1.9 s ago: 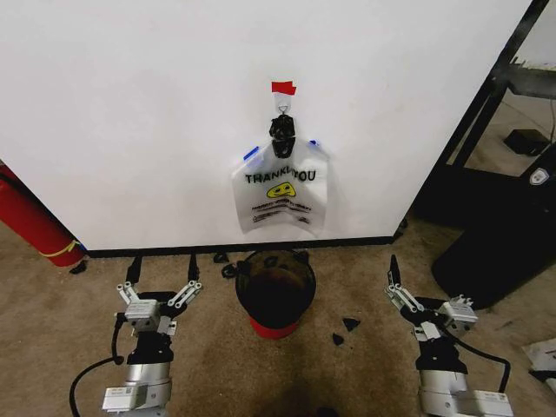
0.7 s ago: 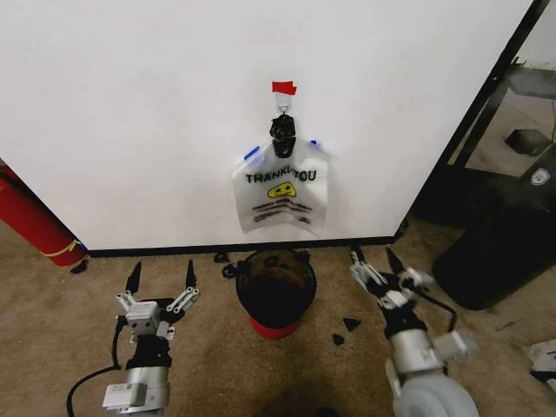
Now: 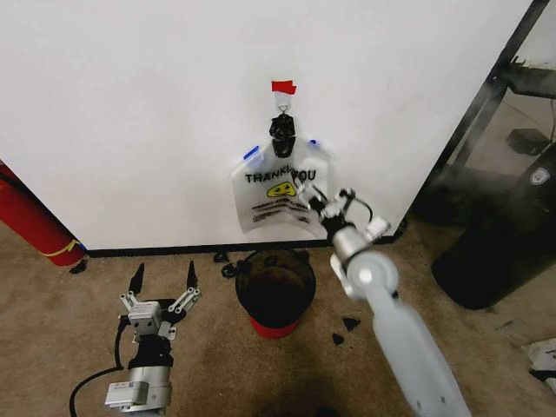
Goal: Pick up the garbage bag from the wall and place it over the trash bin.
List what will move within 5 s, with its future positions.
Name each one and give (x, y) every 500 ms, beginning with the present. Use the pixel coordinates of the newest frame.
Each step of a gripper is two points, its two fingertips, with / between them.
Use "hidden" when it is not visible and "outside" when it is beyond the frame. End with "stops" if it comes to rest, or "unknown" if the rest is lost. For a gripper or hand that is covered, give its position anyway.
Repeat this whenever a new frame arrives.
translucent plastic bag with blue handles: (281, 187) (281, 187) (281, 187) (281, 187) (282, 186) (283, 183) (286, 182) (294, 187) (301, 199) (303, 208) (304, 211)
robot's left gripper: (145, 265)/(191, 262) (142, 261)/(188, 257) (142, 261)/(187, 257) (145, 263)/(190, 259) (147, 264)/(191, 260) (149, 265)/(193, 261) (154, 264)/(198, 261) (164, 262)/(206, 260) (170, 259)/(212, 258) (169, 256)/(211, 255) (201, 243)/(238, 241)
robot's right gripper: (311, 184)/(294, 172) (292, 158)/(276, 143) (288, 151)/(276, 139) (284, 146)/(281, 143) (287, 154)/(287, 154) (289, 190)/(288, 190) (307, 216)/(307, 216) (315, 244)/(315, 244) (321, 278)/(321, 278) (321, 295)/(321, 295) (324, 301)/(324, 301)

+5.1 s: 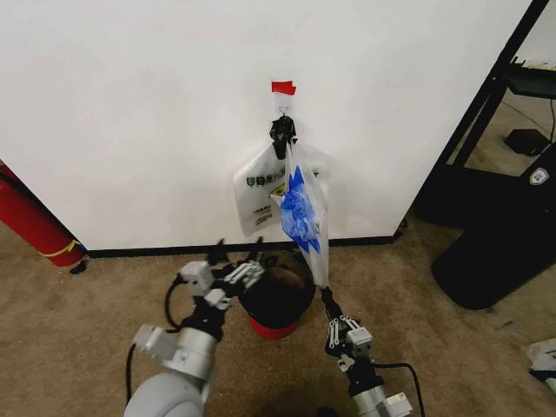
translucent plastic bag with blue handles: (304, 212) (305, 212) (306, 213) (307, 213) (308, 213) (308, 211) (285, 202) (281, 201) (282, 202) stops
robot's left gripper: (221, 241)/(256, 239) (261, 235)/(287, 231) (275, 227)/(285, 224) (282, 230)/(295, 226) (293, 230)/(296, 229) (296, 222)/(296, 222) (284, 219)/(285, 219) stops
robot's right gripper: (326, 298)/(326, 298) (328, 300)/(328, 300) (333, 299)/(333, 299) (337, 298)/(337, 298) (337, 298)/(336, 298) (340, 297)/(339, 297) (353, 285)/(337, 289) (372, 233)/(338, 247) (332, 208)/(303, 230) (310, 206)/(295, 221) (304, 211)/(302, 212)

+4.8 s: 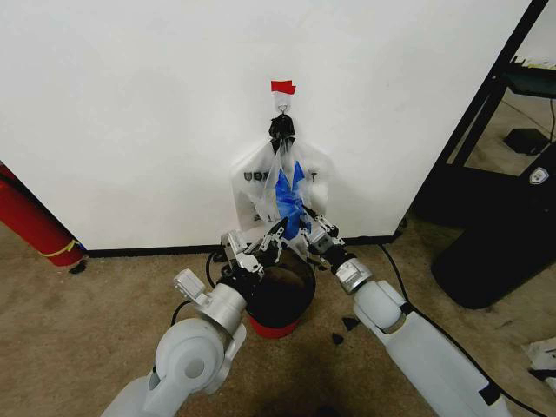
translucent plastic bag with blue handles: (285, 202) (289, 202) (291, 209) (295, 216) (299, 222) (297, 222) (285, 221) (274, 223) (264, 231) (266, 250) (271, 262)
robot's left gripper: (286, 221)/(286, 220) (282, 220)/(282, 220) (257, 229)/(257, 229) (249, 240)/(249, 240) (239, 232)/(239, 232) (230, 203)/(230, 203) (218, 207)/(218, 207) (199, 193)/(199, 193) (206, 200)/(206, 200) (211, 215)/(211, 215) (209, 235)/(210, 235)
robot's right gripper: (305, 209)/(297, 216) (311, 206)/(311, 206) (330, 218)/(330, 218) (339, 244)/(338, 244) (352, 234)/(352, 234) (346, 195)/(345, 195) (334, 191)/(333, 191) (331, 176)/(330, 176) (312, 208)/(312, 208) (326, 214)/(326, 214) (319, 234)/(319, 234)

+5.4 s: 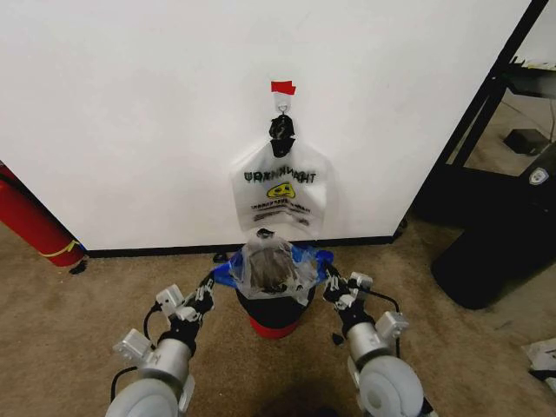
translucent plastic bag with blue handles: (274, 269) (274, 281) (275, 294) (275, 303) stops
robot's left gripper: (213, 270)/(213, 270) (218, 302)/(218, 302) (217, 324)/(218, 324) (218, 336)/(218, 336) (220, 325)/(220, 325) (225, 323)/(225, 323) (228, 324)/(229, 324) (207, 317)/(226, 314) (199, 307)/(234, 305) (203, 260)/(234, 261) (240, 242)/(265, 251)
robot's right gripper: (325, 262)/(325, 262) (331, 289)/(331, 289) (330, 309)/(330, 309) (336, 307)/(336, 307) (333, 298)/(333, 298) (330, 293)/(330, 292) (333, 295)/(333, 295) (347, 291)/(331, 289) (362, 288)/(329, 290) (396, 266)/(357, 268) (429, 266)/(387, 262)

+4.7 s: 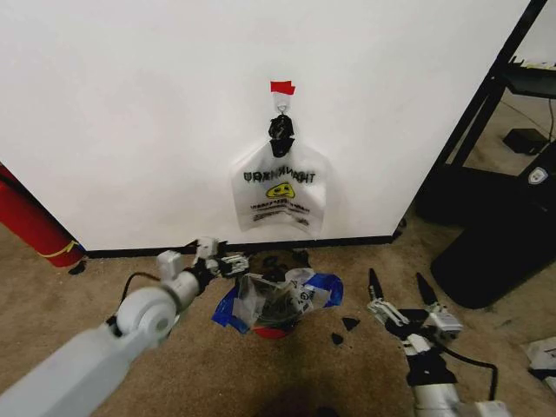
red trash bin with black rim: (275, 293) (275, 293) (275, 293) (275, 293) (272, 295) stops
robot's left gripper: (224, 244)/(251, 249) (243, 248)/(266, 256) (252, 257)/(267, 261) (261, 261)/(263, 261) (245, 250)/(246, 250) (227, 279)/(227, 279) (227, 277)/(227, 276) (229, 282)/(231, 281) (221, 276)/(238, 267) (190, 248)/(223, 243) (202, 237)/(238, 238)
robot's right gripper: (410, 275)/(370, 273) (434, 257)/(391, 253) (441, 258)/(398, 251) (440, 258)/(398, 251) (437, 259)/(394, 252) (427, 261)/(386, 253) (419, 265)/(378, 258) (418, 265)/(378, 258) (419, 265)/(379, 257) (404, 273)/(367, 264) (347, 273)/(316, 268)

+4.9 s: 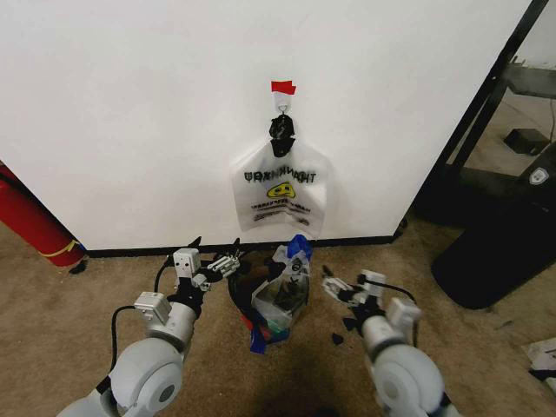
translucent plastic bag with blue handles: (281, 295) (281, 295) (281, 295) (281, 295) (281, 295) (281, 296) (281, 298) (286, 292) (293, 285) (299, 279) (300, 277)
red trash bin with black rim: (268, 295) (268, 295) (268, 295) (268, 295) (268, 295) (268, 295) (268, 295) (273, 293) (281, 289) (287, 286) (288, 284)
robot's left gripper: (201, 238)/(237, 239) (208, 238)/(243, 239) (208, 240)/(243, 241) (210, 243)/(244, 243) (211, 243)/(245, 243) (211, 244)/(245, 244) (214, 249)/(248, 248) (219, 241)/(253, 242) (287, 227)/(323, 243) (291, 229)/(324, 246) (293, 232)/(320, 247)
robot's right gripper: (360, 276)/(329, 268) (324, 272)/(293, 266) (321, 284)/(292, 274) (318, 291)/(290, 281) (316, 294)/(289, 285) (308, 292)/(290, 286) (301, 289)/(298, 289) (306, 282)/(306, 281) (316, 285)/(315, 285) (325, 263)/(325, 263) (327, 260)/(326, 260)

